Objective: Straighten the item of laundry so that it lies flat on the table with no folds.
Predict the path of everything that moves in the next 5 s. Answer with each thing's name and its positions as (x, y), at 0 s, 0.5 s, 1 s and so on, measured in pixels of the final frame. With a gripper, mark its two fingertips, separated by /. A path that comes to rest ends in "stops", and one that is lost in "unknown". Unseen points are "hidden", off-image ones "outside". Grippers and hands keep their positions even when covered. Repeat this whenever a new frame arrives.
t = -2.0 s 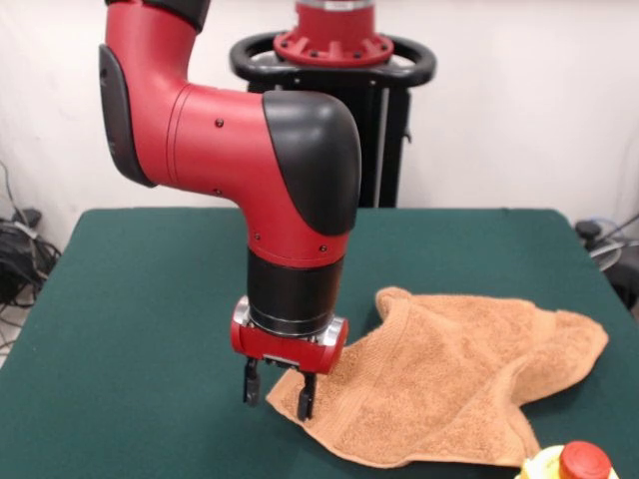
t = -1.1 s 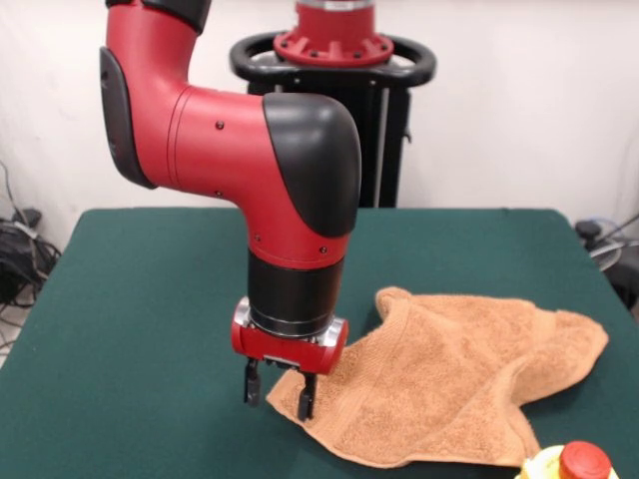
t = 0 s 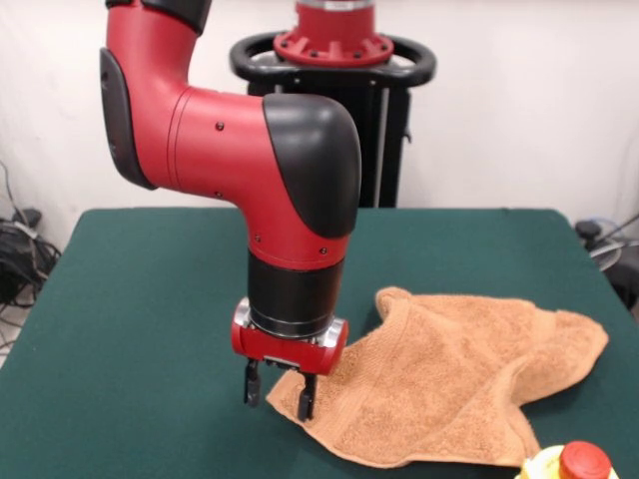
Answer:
gripper: (302, 415)/(265, 406) (302, 415)/(265, 406) (293, 413)/(274, 408) (283, 411)/(283, 411) (283, 411)/(283, 411) (283, 411)/(283, 411) (270, 413)/(270, 413) (245, 411)/(245, 411) (226, 413)/(226, 413) (207, 414)/(207, 414) (219, 417)/(219, 417)

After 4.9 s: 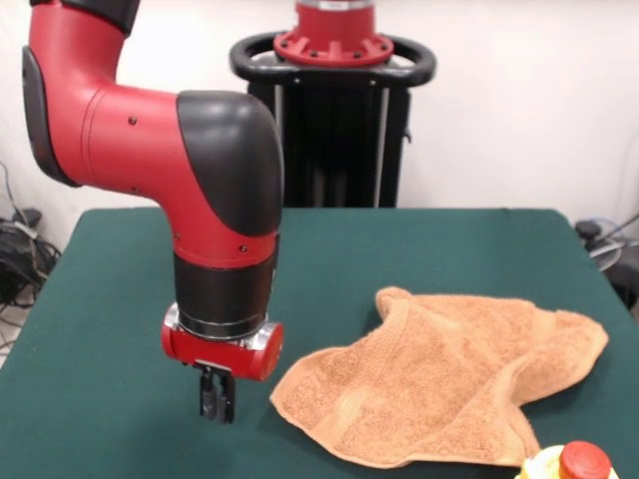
gripper: (220, 417)/(220, 417) (265, 426)/(229, 418) (286, 428)/(248, 420) (286, 428)/(248, 420) (283, 431)/(244, 423) (279, 444)/(239, 436) (303, 443)/(262, 436) (309, 444)/(268, 437) (289, 431)/(250, 423) (282, 427)/(244, 419) (284, 428)/(246, 420)

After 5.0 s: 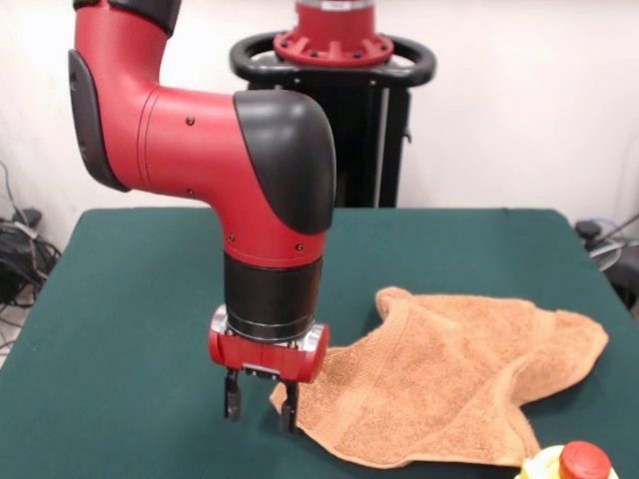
gripper: (286, 428)/(247, 421) (292, 433)/(254, 426) (295, 434)/(258, 427) (293, 432)/(255, 425) (306, 436)/(268, 429) (321, 434)/(284, 427) (320, 431)/(282, 425) (321, 419)/(282, 413) (320, 415)/(281, 408) (319, 414)/(281, 408) (318, 430)/(280, 424)

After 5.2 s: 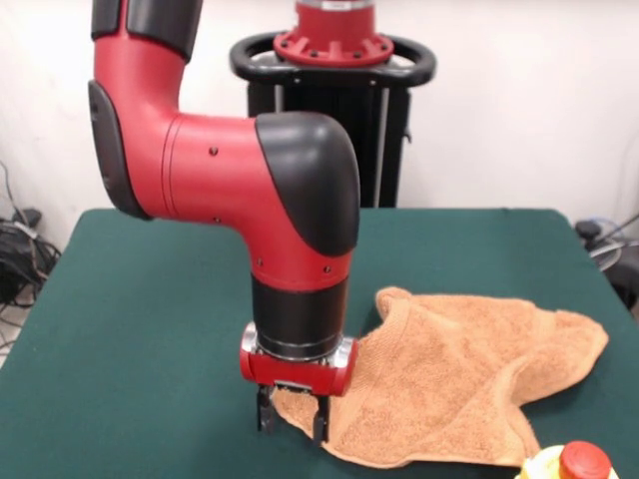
gripper: (318, 434)/(280, 428) (317, 453)/(279, 447) (318, 455)/(280, 449) (320, 456)/(282, 449) (337, 457)/(298, 451) (354, 457)/(312, 451) (351, 449)/(309, 444) (338, 468)/(297, 462) outside stops

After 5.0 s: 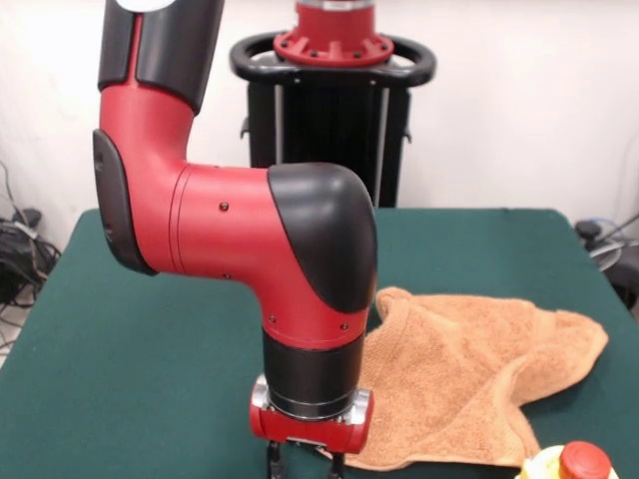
gripper: outside outside outside outside outside outside (361, 471)/(318, 466) (360, 427)/(320, 422) (348, 397)/(309, 391) (350, 407)/(312, 401) (376, 457)/(338, 452)

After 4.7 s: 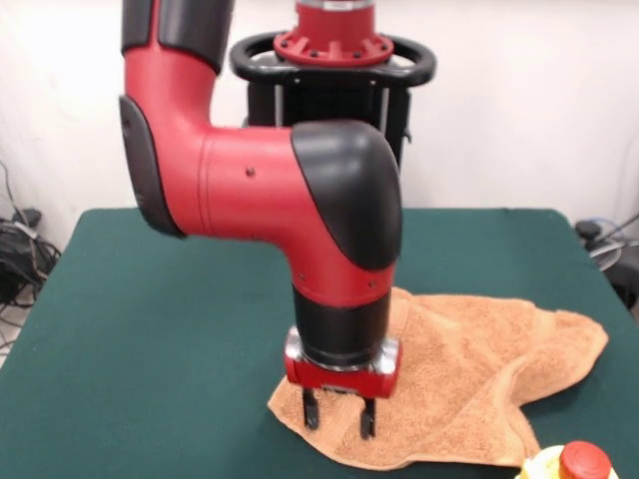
orange towel: (440, 378) (433, 389) (424, 397) stops
gripper: (364, 432)/(326, 427) outside/(338, 473) outside outside outside outside outside outside outside outside (359, 429)/(314, 422)

